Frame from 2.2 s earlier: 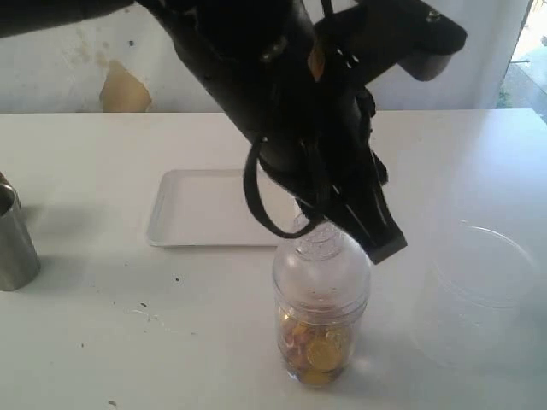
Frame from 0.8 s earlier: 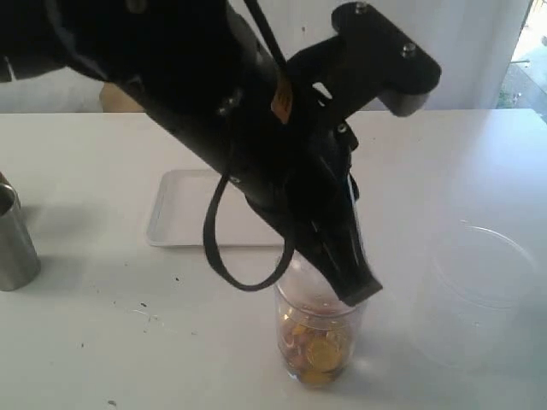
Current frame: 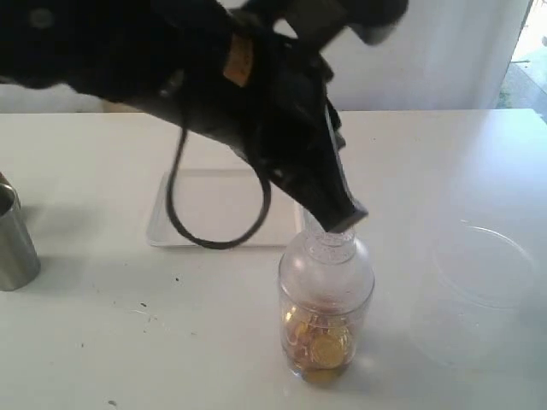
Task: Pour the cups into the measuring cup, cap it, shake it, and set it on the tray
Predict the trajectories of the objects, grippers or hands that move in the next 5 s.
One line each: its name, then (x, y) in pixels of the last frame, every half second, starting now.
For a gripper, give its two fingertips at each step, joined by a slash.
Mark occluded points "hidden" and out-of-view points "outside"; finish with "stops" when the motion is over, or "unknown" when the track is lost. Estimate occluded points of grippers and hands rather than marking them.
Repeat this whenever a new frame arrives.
clear lidded measuring cup: (326, 300) (326, 300) (326, 300) (328, 299) (336, 296) (338, 295) (351, 291) (356, 290) (340, 262) (287, 198) (265, 145)
robot's left gripper: (334, 153)/(334, 153) (247, 119)/(247, 119) (222, 212)/(287, 314) (280, 292)/(340, 397) (288, 275)/(353, 368) (282, 269)/(347, 346) (322, 260)/(392, 335) (339, 260)/(409, 331) (327, 245)/(386, 311) (250, 143)/(310, 173) (259, 144)/(317, 179)

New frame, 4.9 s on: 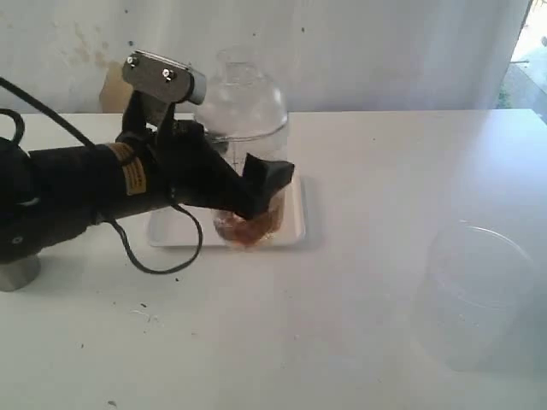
clear lidded measuring cup: (244, 147) (345, 139) (359, 136) (391, 161) (402, 165) (409, 162) (415, 160) (411, 147) (413, 138) (413, 136) (412, 133)
robot's left gripper: (233, 143)/(291, 171) (320, 126)/(374, 169) (342, 109)/(379, 169) (377, 131)/(392, 203) (409, 122)/(402, 200) (426, 107)/(406, 184) (436, 126)/(397, 190) (430, 109)/(384, 168) (443, 100)/(388, 154) (444, 101)/(387, 152) (447, 103)/(385, 150)

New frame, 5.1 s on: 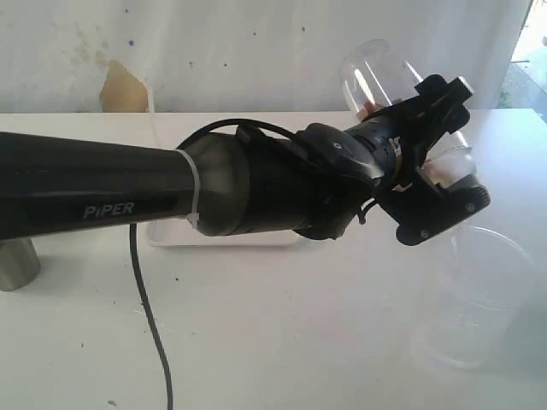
clear lidded measuring cup: (412, 132) (412, 132) (414, 131) (415, 131) (415, 131) (415, 131) (415, 131) (415, 131) (417, 128) (426, 116) (434, 119)
robot's left gripper: (447, 103)/(385, 150) (449, 105)/(384, 149) (452, 106)/(385, 148) (453, 106)/(385, 147) (453, 106)/(385, 147) (453, 106)/(385, 147) (453, 106)/(385, 147) (453, 106)/(385, 147) (452, 106)/(386, 147) (455, 80)/(404, 145) (452, 76)/(404, 143)

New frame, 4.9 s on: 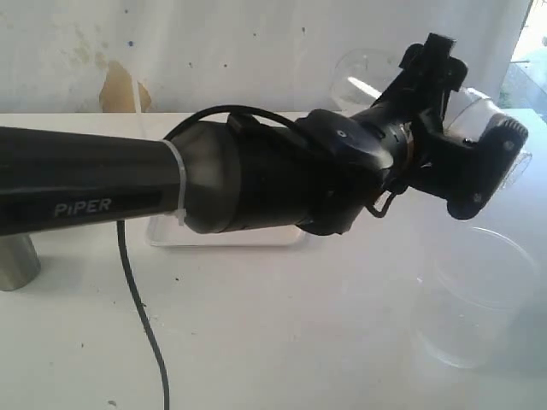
clear lidded measuring cup: (432, 118) (444, 122) (449, 109) (313, 97) (225, 105) (228, 149) (220, 146) (222, 157) stops
robot's left gripper: (444, 74)/(412, 148) (477, 91)/(412, 146) (435, 71)/(444, 154) (332, 75)/(385, 107) (218, 91)/(257, 134) (220, 137)/(260, 163) (211, 135)/(254, 157) (208, 116)/(260, 142) (154, 6)/(192, 18) outside outside

